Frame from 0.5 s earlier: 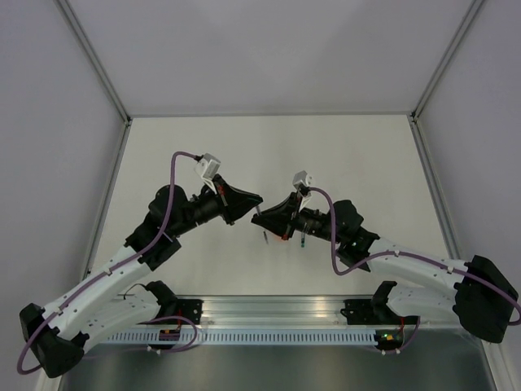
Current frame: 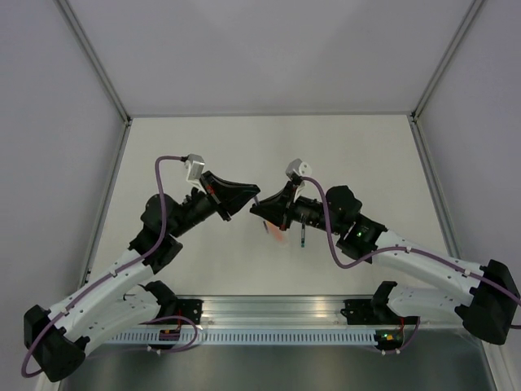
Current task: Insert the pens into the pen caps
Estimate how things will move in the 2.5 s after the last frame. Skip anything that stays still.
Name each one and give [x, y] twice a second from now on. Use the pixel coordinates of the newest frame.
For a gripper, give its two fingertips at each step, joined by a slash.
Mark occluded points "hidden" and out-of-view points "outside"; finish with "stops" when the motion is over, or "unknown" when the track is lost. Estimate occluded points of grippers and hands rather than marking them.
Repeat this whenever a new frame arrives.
thin purple pen with clear cap: [260, 213] [255, 205] [288, 206] [295, 227] [285, 231] [285, 231]
robot's left gripper: [261, 190]/[261, 190] [251, 180]/[252, 181] [242, 177]/[265, 185] [236, 204]/[259, 208] [230, 200]/[254, 204] [233, 200]/[255, 208]
robot's right gripper: [252, 204]/[252, 204] [246, 198]/[246, 198] [285, 202]/[285, 202] [292, 221]/[294, 221] [281, 212]/[303, 210] [290, 189]/[315, 188]

